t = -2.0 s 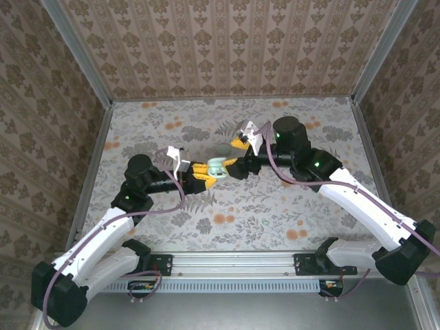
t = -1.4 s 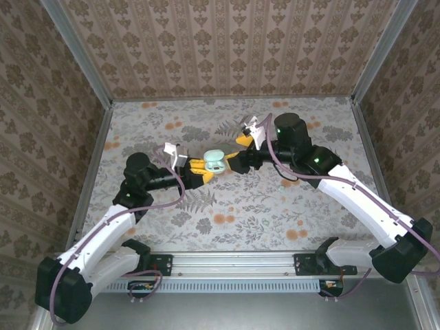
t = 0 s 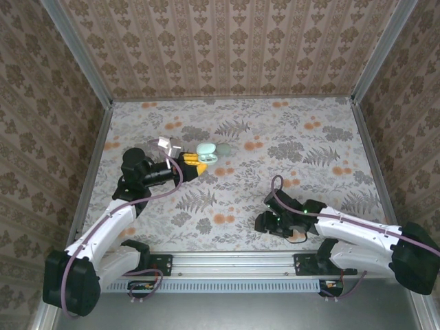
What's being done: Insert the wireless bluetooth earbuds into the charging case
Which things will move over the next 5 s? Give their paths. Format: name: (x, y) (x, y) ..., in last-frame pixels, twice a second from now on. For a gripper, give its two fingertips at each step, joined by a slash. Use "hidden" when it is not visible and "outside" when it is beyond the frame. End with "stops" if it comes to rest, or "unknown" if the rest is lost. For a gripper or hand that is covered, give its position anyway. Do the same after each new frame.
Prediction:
robot's right gripper: (258, 227)/(270, 230) (260, 226)/(266, 228) (264, 214)/(269, 216) (267, 218)/(273, 221) (265, 220)/(271, 224) (263, 219)/(268, 221) (256, 210)/(260, 211) (258, 204)/(261, 204) (247, 178)/(250, 178) (232, 164)/(234, 163) (217, 161)/(220, 160)

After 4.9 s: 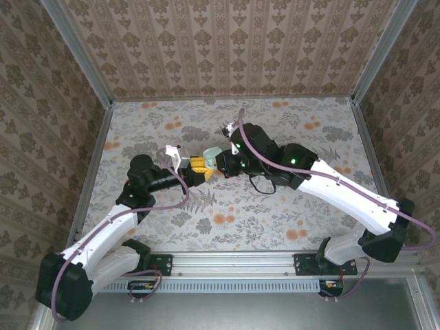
robot's right gripper: (219, 161)/(222, 160) (212, 161)/(215, 160) (210, 162)/(213, 161) (207, 163)/(212, 161) (206, 162)/(214, 160) (208, 159)/(216, 157) (257, 137)/(265, 137) (275, 165)/(283, 167) (273, 187)/(285, 191) (270, 187)/(282, 191) (268, 178)/(280, 180)

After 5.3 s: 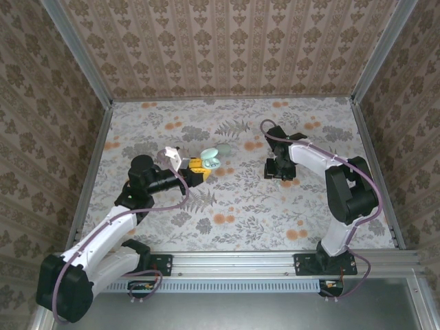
mint green earbud: (277, 184) (277, 184) (277, 184) (277, 184) hidden hidden (263, 197) (262, 198) (262, 198) (261, 199) hidden
robot's right gripper: (270, 178)/(282, 179) (272, 179)/(281, 179) (273, 184)/(281, 184) (275, 184)/(280, 184) (263, 189)/(268, 189) (258, 201)/(266, 199) (259, 195)/(267, 194) (258, 198)/(266, 197) (258, 199)/(265, 199) (259, 197)/(263, 197) (250, 175)/(253, 175)

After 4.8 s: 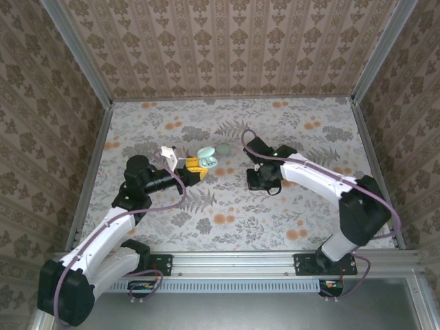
mint green charging case: (207, 157) (210, 159) (213, 162) stops
robot's right gripper: (253, 187)/(257, 187) (241, 168)/(243, 168) (223, 159)/(225, 159) (220, 162)/(221, 161) (218, 161)/(220, 160) (217, 162)/(220, 161) (218, 161)/(223, 160) (222, 159)/(226, 158) (219, 161)/(223, 160) (217, 160)/(221, 159) (215, 161)/(220, 160)

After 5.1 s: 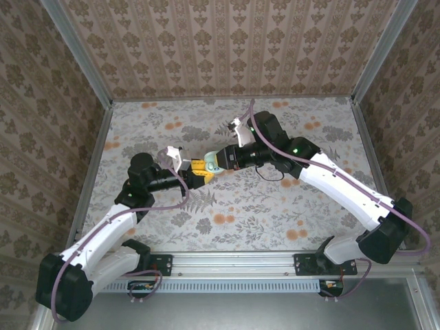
robot's left gripper: (210, 168)/(212, 173) (211, 167)/(212, 172) (212, 168)/(213, 172) (212, 167)/(213, 171) (213, 165)/(214, 170) (213, 165)/(214, 170) (213, 164)/(214, 169) (213, 164)/(214, 168) (212, 159)/(213, 164) stops
robot's right gripper: (215, 161)/(220, 160) (230, 153)/(236, 152) (227, 142)/(233, 141) (220, 144)/(226, 144) (219, 145)/(225, 145) (221, 146)/(226, 146) (222, 147)/(228, 147) (225, 153)/(232, 153) (225, 151)/(231, 155) (218, 149)/(223, 154) (215, 153)/(217, 155)

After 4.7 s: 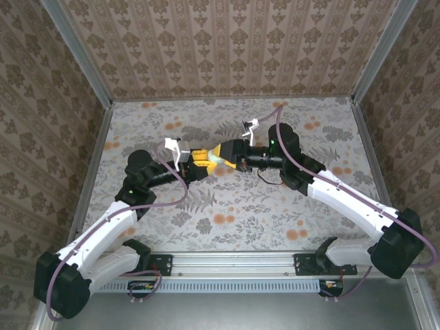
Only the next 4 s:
mint green charging case: (217, 156) (222, 158) (223, 177) (218, 197) (219, 204) stops
robot's left gripper: (213, 157)/(215, 162) (207, 153)/(215, 170) (182, 161)/(201, 176) (172, 169)/(193, 180) (171, 171)/(192, 180) (154, 166)/(178, 171) (128, 154)/(155, 156) (131, 156)/(156, 157) (131, 160)/(155, 159)
robot's right gripper: (213, 153)/(218, 158) (217, 154)/(220, 156) (222, 174)/(226, 176) (213, 193)/(218, 195) (215, 200)/(223, 202) (236, 175)/(257, 178) (292, 156)/(319, 158) (300, 156)/(325, 158) (299, 154)/(323, 156)

